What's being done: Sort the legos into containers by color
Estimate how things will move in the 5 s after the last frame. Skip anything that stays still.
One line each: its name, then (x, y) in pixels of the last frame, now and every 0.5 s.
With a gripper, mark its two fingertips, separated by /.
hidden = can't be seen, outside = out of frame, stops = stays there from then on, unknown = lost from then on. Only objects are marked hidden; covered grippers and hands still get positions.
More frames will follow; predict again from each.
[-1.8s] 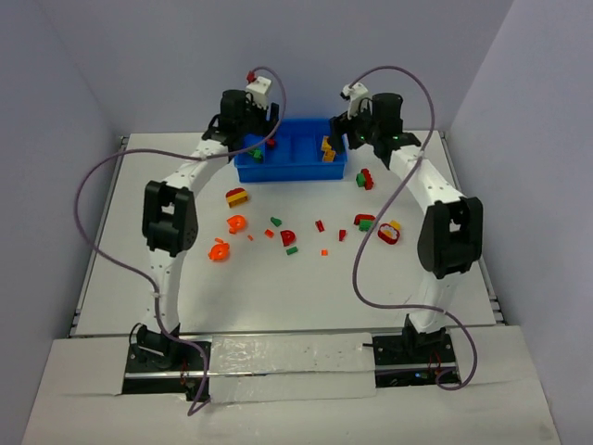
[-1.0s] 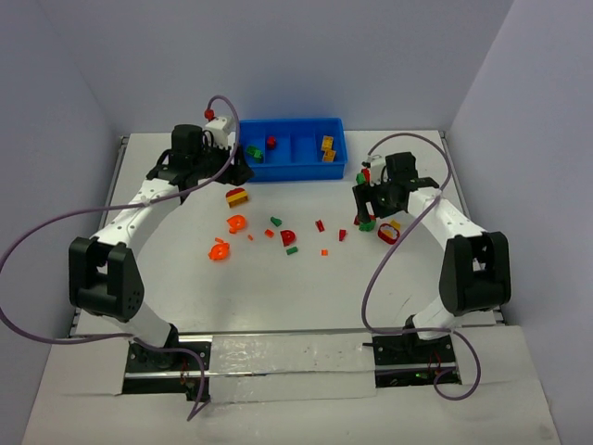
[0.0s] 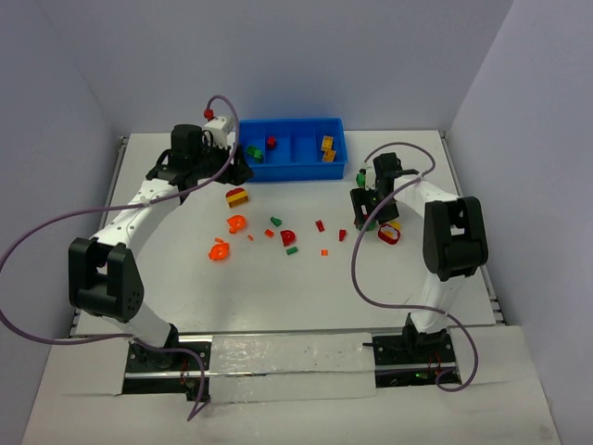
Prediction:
red arch brick: (364, 219) (364, 218) (345, 210) (327, 207) (316, 211) (306, 215) hidden (282, 186) (288, 187) stops
green brick: (368, 225) (368, 224) hidden hidden hidden hidden hidden (288, 191) (293, 194) stops
robot's left gripper: (236, 169)/(253, 173) (237, 169)/(254, 174) (261, 190)/(272, 189) (294, 217)/(302, 211) (301, 214)/(308, 208) (305, 213)/(308, 211) (300, 209)/(303, 206) (276, 189)/(278, 189) (284, 189)/(284, 190) (287, 189)/(287, 190) (282, 186)/(282, 186)
robot's right gripper: (357, 227)/(379, 223) (360, 223)/(376, 219) (353, 211)/(367, 203) (320, 214)/(329, 198) (309, 221)/(316, 203) (308, 222)/(315, 204) (306, 226)/(318, 197) (314, 211)/(327, 196) (297, 192)/(301, 186) stops

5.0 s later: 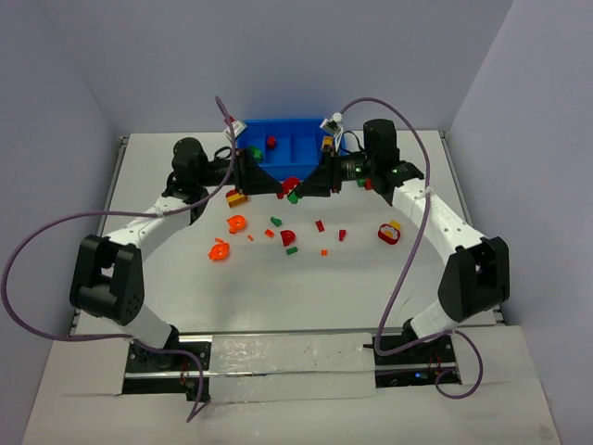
red arch brick: (288, 186) (267, 125) (271, 122) (278, 127) (282, 144) (283, 153) (283, 153) hidden hidden (283, 153) (283, 153)
green brick: (294, 196) (302, 212) (309, 207) (313, 201) (313, 180) (305, 145) (254, 138) (251, 137) stops
robot's left gripper: (282, 186)/(282, 186) (260, 123)/(265, 123) (267, 121)/(275, 121) (273, 134)/(280, 135) (268, 128)/(283, 129) (254, 114)/(275, 113) (147, 98)/(174, 92) (159, 137)/(181, 127) (160, 137)/(181, 128) (185, 158)/(211, 160) (209, 172)/(232, 181)
robot's right gripper: (296, 191)/(298, 187) (304, 208)/(308, 204) (311, 200)/(317, 196) (315, 196)/(321, 192) (316, 182)/(323, 179) (310, 136)/(319, 135) (250, 136)/(260, 134) (245, 136)/(255, 133) (240, 127)/(260, 122) (296, 111)/(320, 100) (382, 212)/(399, 199)

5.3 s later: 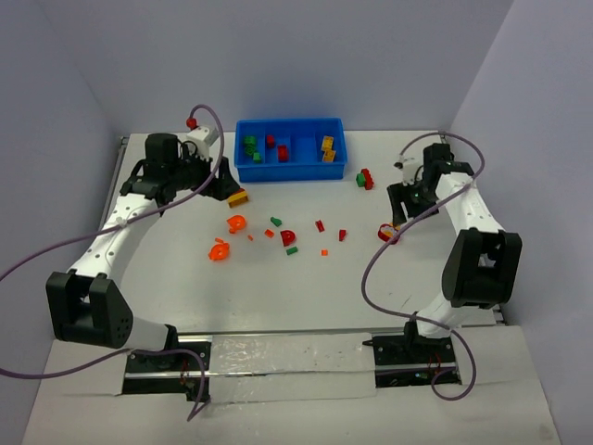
red rounded flower brick: (388, 235) (388, 235) (388, 235) (389, 235) (388, 234) (371, 214) (331, 169) (319, 165) (315, 171) (310, 180) (298, 196)
small yellow brick: (394, 226) (394, 226) (394, 226) (395, 227) (395, 226) (378, 206) (336, 160) (324, 157) (318, 163) (317, 162) (325, 133)
robot's left gripper: (216, 177)/(239, 186) (214, 184)/(237, 191) (214, 185)/(238, 191) (214, 185)/(238, 191) (214, 186)/(237, 192) (229, 188)/(249, 193) (282, 173)/(297, 182) (293, 172)/(309, 180) (296, 169)/(313, 175) (307, 171)/(313, 172) (295, 203)/(301, 205)
robot's right gripper: (393, 225)/(413, 220) (388, 224)/(411, 235) (392, 218)/(411, 229) (391, 221)/(409, 233) (392, 229)/(402, 236) (387, 182)/(396, 189) (331, 139)/(341, 144) (315, 155)/(326, 159) (308, 156)/(318, 160) (306, 160)/(316, 164) (325, 118)/(335, 122)

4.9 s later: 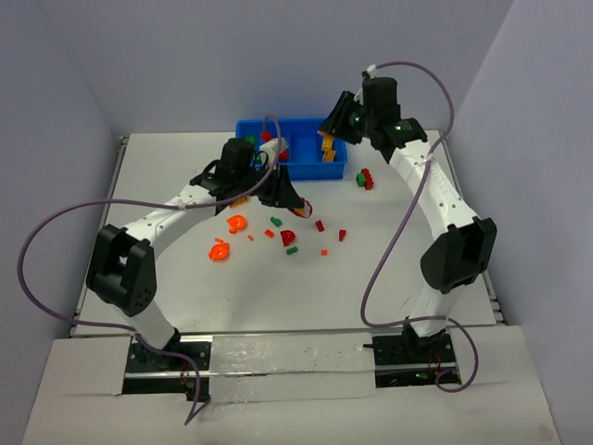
red rounded flower brick: (300, 208) (285, 142) (275, 137) (275, 132) (277, 134) (280, 139) (274, 148) stops
small yellow brick: (325, 133) hidden hidden hidden (323, 151) stops
robot's left gripper: (297, 202)/(303, 204) (276, 117)/(284, 118) (271, 133)/(279, 134) (270, 127)/(278, 128) (270, 125)/(278, 126) (277, 131)/(286, 134) (270, 119)/(289, 124) (265, 110)/(284, 118) (264, 137)/(281, 144) stops
robot's right gripper: (319, 128)/(329, 132) (324, 113)/(335, 114) (318, 124)/(328, 124) (312, 122)/(332, 121) (311, 124)/(336, 124) (342, 106)/(371, 107) (368, 166)/(391, 162) (369, 170)/(385, 165) (364, 176)/(381, 171) (366, 185)/(380, 179) (366, 184)/(377, 180)

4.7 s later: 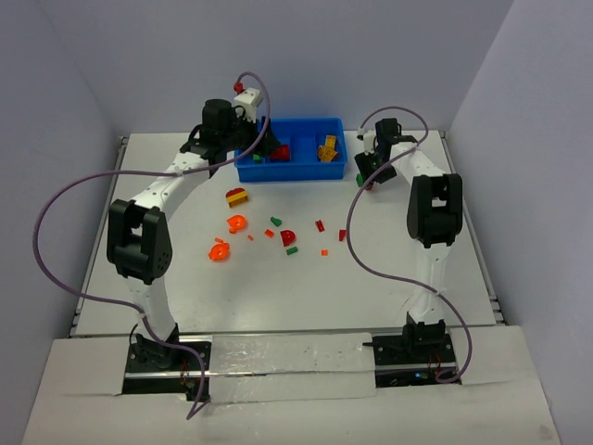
long red brick: (368, 180) (368, 178) (363, 163) (358, 145) (317, 155) (301, 159) (301, 160) (289, 144) (274, 124) (272, 123) (275, 131)
green square brick: (360, 180) (361, 178) (358, 165) (354, 149) (314, 162) (297, 167) (294, 174) (266, 172) (230, 162) (217, 157) (212, 149)
robot's left gripper: (262, 137)/(280, 144) (262, 137)/(279, 144) (262, 143)/(278, 148) (269, 152)/(286, 153) (288, 166)/(297, 161) (294, 171)/(301, 165) (297, 172)/(301, 168) (275, 194)/(279, 190) (226, 162)/(232, 161) (215, 160)/(222, 158) (211, 158)/(218, 157)
robot's right gripper: (366, 187)/(380, 182) (366, 186)/(375, 182) (368, 187)/(374, 184) (373, 160)/(381, 157) (311, 172)/(318, 168) (302, 175)/(309, 170) (304, 175)/(311, 170) (309, 154)/(317, 149) (276, 138)/(283, 135) (270, 132)/(277, 130) (263, 129)/(285, 121)

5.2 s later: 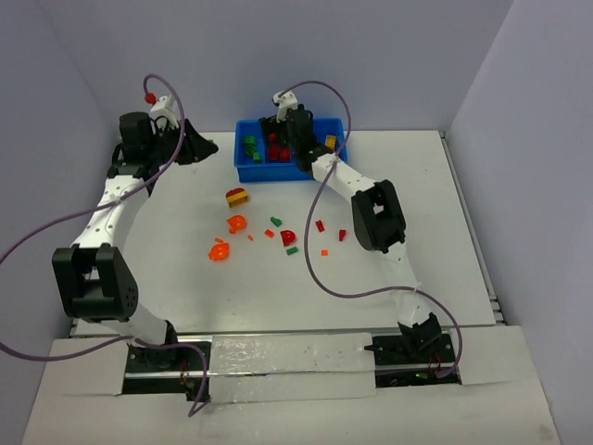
green square brick: (211, 145) (226, 140) (241, 136) (247, 142) (252, 147) (258, 147) stops
robot's left gripper: (209, 148)/(217, 147) (231, 119)/(239, 119) (239, 130)/(247, 129) (243, 126)/(251, 126) (240, 126)/(257, 126) (214, 146)/(227, 146) (215, 179)/(231, 185) (224, 193)/(239, 203) (226, 187)/(239, 199) (230, 191)/(240, 202) (236, 195)/(243, 204)
robot's right gripper: (264, 133)/(289, 123) (325, 104)/(356, 96) (345, 139)/(374, 137) (343, 141)/(371, 140) (340, 148)/(368, 147) (339, 159)/(366, 159) (337, 166)/(364, 165) (336, 171)/(363, 169) stops

